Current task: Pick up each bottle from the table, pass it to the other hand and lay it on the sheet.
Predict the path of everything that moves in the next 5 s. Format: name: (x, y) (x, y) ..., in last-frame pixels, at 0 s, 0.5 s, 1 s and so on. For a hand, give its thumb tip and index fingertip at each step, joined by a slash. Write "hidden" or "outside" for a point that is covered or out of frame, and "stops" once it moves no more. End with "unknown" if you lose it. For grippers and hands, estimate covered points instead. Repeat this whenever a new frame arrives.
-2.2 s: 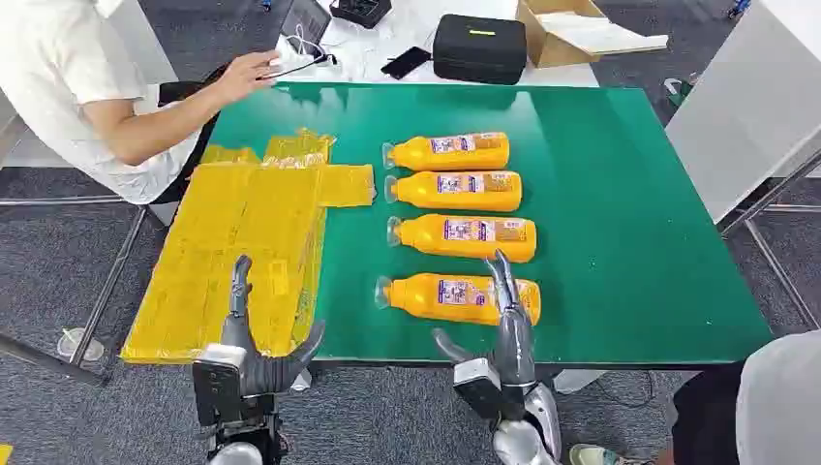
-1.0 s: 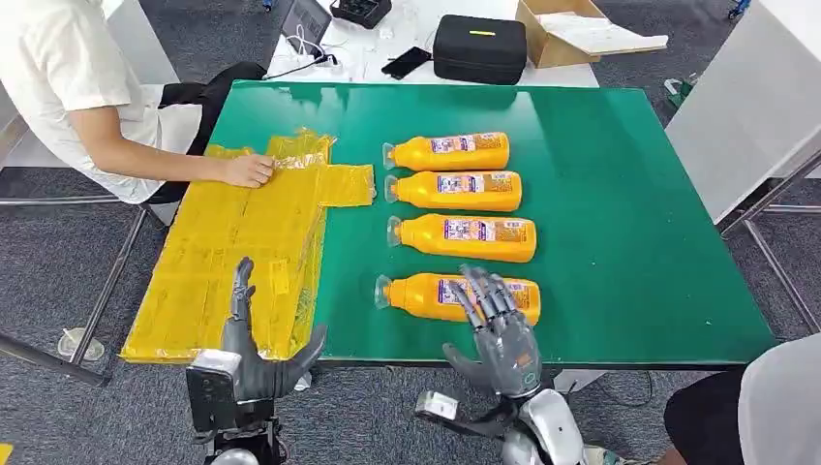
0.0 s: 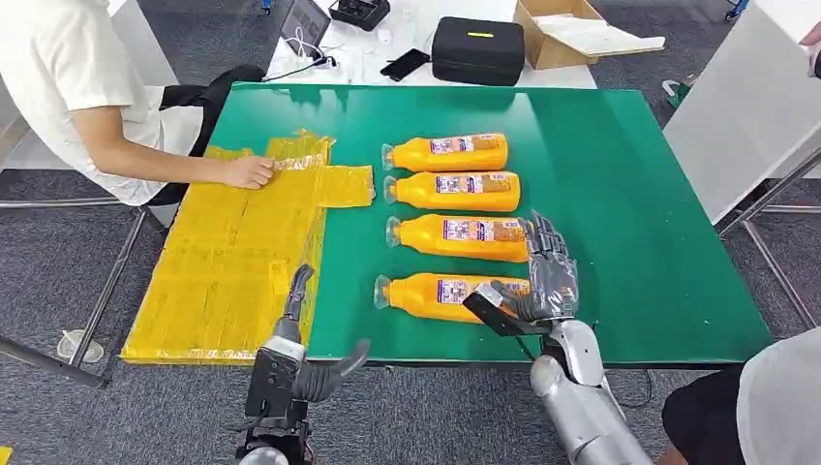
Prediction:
orange detergent bottle: (460, 298) (460, 298) (460, 298) (460, 298) (460, 298) (460, 298) (460, 298) (463, 289) (467, 279) (464, 273) (457, 265)
right robot hand: (494, 285)/(522, 221) (472, 297)/(500, 229) (459, 312)/(484, 243) (448, 328)/(465, 255) (443, 346)/(444, 268) (448, 346)/(448, 273) (464, 334)/(466, 265) (472, 322)/(476, 260) (476, 310)/(484, 257) (479, 304)/(488, 256) (474, 302)/(487, 254)
human hand on the right: (802, 42)/(813, 30) outside outside outside outside outside (815, 80)/(792, 74) (799, 98)/(777, 88) (780, 121)/(759, 105) (777, 122)/(756, 109) (802, 96)/(794, 72)

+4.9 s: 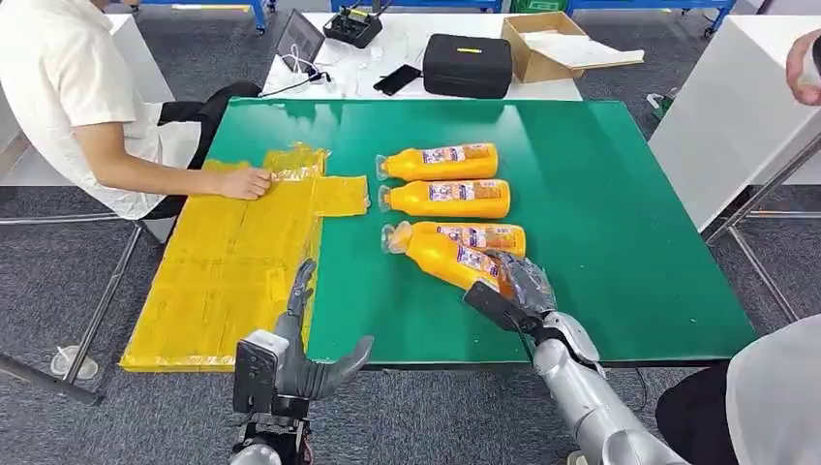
orange detergent bottle: (459, 265) (449, 265) (416, 276) (372, 291) (357, 293) (337, 297) (334, 295) (321, 292) (279, 274) (279, 257) (276, 262)
left robot hand: (371, 338)/(310, 261) (364, 338)/(314, 279) (380, 352)/(337, 295) (389, 346)/(342, 294) (385, 337)/(336, 290) (369, 324)/(321, 289) (366, 319)/(315, 287) (353, 311)/(300, 285) (310, 286)/(248, 275) (296, 280)/(262, 232) (285, 280)/(281, 233)
right robot hand: (477, 301)/(489, 252) (462, 308)/(480, 261) (431, 321)/(446, 269) (393, 335)/(404, 279) (384, 346)/(391, 283) (364, 349)/(372, 285) (360, 350)/(367, 284) (361, 353)/(377, 275) (403, 330)/(433, 241) (425, 318)/(445, 226) (385, 306)/(446, 217)
human hand on the right: (798, 95)/(789, 69) (818, 100)/(815, 81) outside outside outside outside outside outside outside (752, 187)/(734, 208) (701, 205)/(682, 227)

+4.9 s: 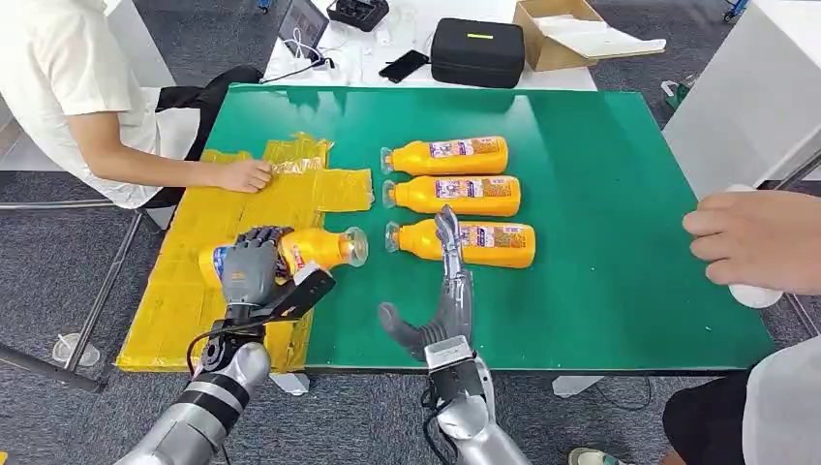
orange detergent bottle: (278, 258) (271, 273) (272, 273) (273, 271) (273, 271) (278, 275) (280, 273) (281, 274) (281, 274) (278, 269) (272, 217)
orange detergent bottle: (464, 239) (464, 239) (464, 239) (464, 239) (464, 239) (464, 239) (465, 241) (466, 259) (466, 287) stops
left robot hand: (287, 276)/(282, 230) (281, 290)/(281, 241) (288, 289)/(293, 237) (290, 288)/(296, 237) (290, 288)/(296, 238) (326, 295)/(307, 243) (344, 321)/(309, 241) (343, 316)/(297, 247) (362, 344)/(313, 286) (366, 344)/(316, 283) (370, 343)/(320, 278)
right robot hand: (382, 307)/(440, 215) (396, 302)/(467, 224) (404, 300)/(475, 225) (406, 299)/(477, 225) (409, 298)/(479, 225) (409, 306)/(478, 231) (406, 321)/(470, 245) (427, 328)/(470, 256) (515, 327)/(542, 262) (511, 331)/(539, 265) (495, 329)/(513, 261)
human hand on the left: (264, 163)/(273, 168) (265, 163)/(273, 168) (265, 163)/(274, 168) (262, 163)/(271, 167) (279, 147)/(289, 151) (297, 149)/(309, 156) (340, 174)/(350, 186) (411, 237)/(396, 258) (405, 260)/(392, 279) (377, 256)/(367, 273) (334, 211)/(317, 228)
human hand on the right: (703, 202)/(684, 224) (693, 218)/(675, 239) (705, 216)/(689, 238) (794, 164)/(787, 195) outside outside outside outside outside outside outside

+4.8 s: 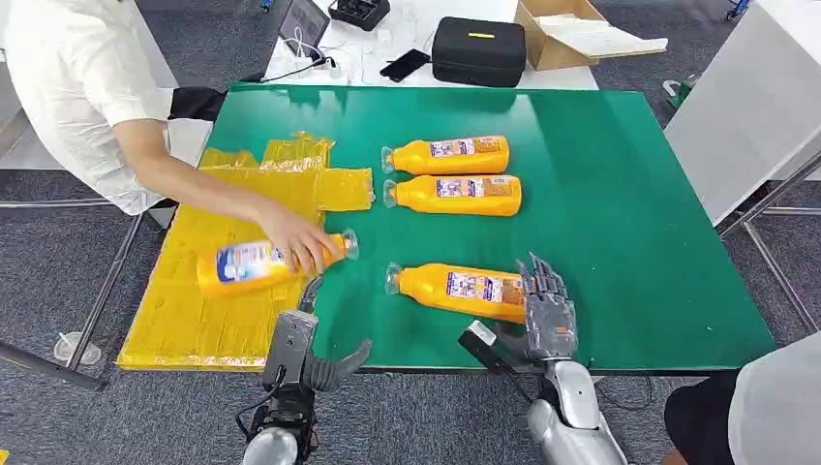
orange detergent bottle: (273, 262) (269, 150) stops
orange detergent bottle: (467, 290) (467, 290) (467, 290) (467, 286) (469, 274) (470, 262) (461, 259) (445, 253) (398, 259) (362, 265) (368, 272)
left robot hand: (369, 343)/(319, 279) (372, 344)/(322, 277) (376, 347)/(328, 281) (381, 352)/(338, 285) (387, 355)/(347, 288) (391, 355)/(352, 291) (385, 344)/(345, 288) (385, 336)/(345, 287) (391, 329)/(345, 279) stops
right robot hand: (498, 331)/(520, 261) (490, 326)/(504, 262) (495, 322)/(514, 262) (497, 318)/(515, 257) (499, 309)/(515, 255) (499, 303)/(513, 257) (491, 308)/(504, 264) (471, 311)/(490, 260) (427, 323)/(444, 264) (393, 333)/(409, 268) (398, 333)/(415, 274)
human hand on the left: (340, 252)/(322, 270) (326, 149)/(309, 164) (283, 94)/(303, 103) (281, 98)/(295, 108) stops
human hand on the right: outside (818, 49)/(808, 33) (817, 42)/(797, 33) (810, 56)/(797, 36) (809, 57)/(791, 44) (809, 54)/(786, 51) outside outside outside outside outside

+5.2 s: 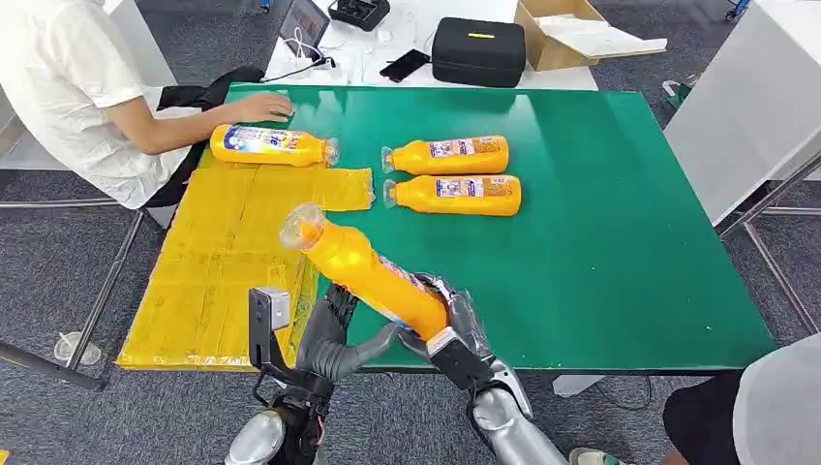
orange detergent bottle: (371, 275) (343, 288) (333, 286) (310, 265) (289, 250) (271, 239) (251, 231) (258, 261) (264, 270) (270, 270) (272, 267)
left robot hand: (396, 326)/(350, 279) (390, 316)/(339, 281) (386, 311)/(346, 262) (360, 287)/(304, 263) (328, 273)/(267, 249) (293, 266)/(232, 226) (244, 261)/(224, 213) (257, 281)/(250, 238) (265, 288)/(260, 240) (274, 288)/(271, 232) (280, 285)/(277, 233)
right robot hand: (400, 333)/(417, 276) (382, 344)/(394, 284) (372, 344)/(387, 286) (356, 366)/(377, 286) (360, 366)/(387, 283) (380, 351)/(409, 276) (460, 320)/(480, 240) (432, 317)/(478, 238) (415, 314)/(476, 240) stops
human hand on the right: outside outside outside outside outside (795, 159)/(775, 198) (697, 175)/(677, 200) (679, 198)/(659, 221) (681, 203)/(663, 227) (691, 196)/(672, 217) (717, 174)/(700, 190)

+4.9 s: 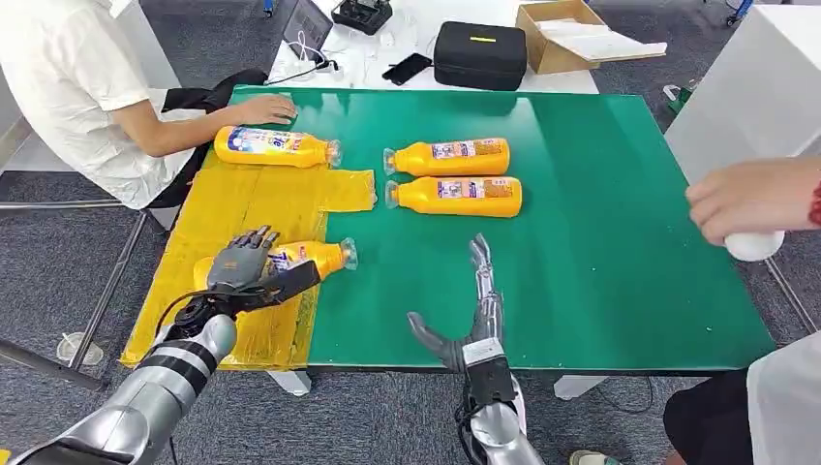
orange detergent bottle: (272, 267) (275, 265) (271, 265) (271, 265) (271, 265) (271, 265) (264, 238) (262, 171) stops
orange detergent bottle: (455, 193) (455, 193) (455, 193) (463, 235) (463, 276) (458, 289) (458, 290) (458, 288) (458, 286) (458, 285) (460, 275)
left robot hand: (278, 285)/(276, 232) (285, 284)/(283, 235) (334, 318)/(329, 255) (340, 309)/(309, 237) (345, 317)/(287, 242) (350, 322)/(286, 245) (359, 328)/(300, 253) (378, 325)/(326, 248) (382, 326)/(331, 249) (386, 326)/(335, 250) (388, 326)/(338, 251)
right robot hand: (412, 315)/(472, 243) (413, 316)/(473, 245) (417, 321)/(480, 253) (425, 327)/(491, 263) (425, 340)/(464, 274) (445, 346)/(476, 279) (455, 347)/(480, 281) (482, 321)/(509, 253) (484, 317)/(508, 251) (486, 314)/(507, 250) (487, 306)/(504, 251)
human hand on the left: (285, 99)/(298, 110) (266, 69)/(277, 78) (375, 165)/(375, 182) (404, 229)/(398, 247) (398, 264)/(393, 283) (386, 245)/(387, 280) (317, 225)/(305, 247) (300, 161)/(294, 177) (286, 130)/(286, 141) (272, 100)/(279, 106) (267, 87)/(276, 92)
human hand on the right: (704, 179)/(686, 195) (767, 157)/(753, 170) outside outside outside outside outside (818, 54)/(806, 42) (813, 63)/(797, 49) (807, 72)/(787, 55) (791, 85)/(774, 65)

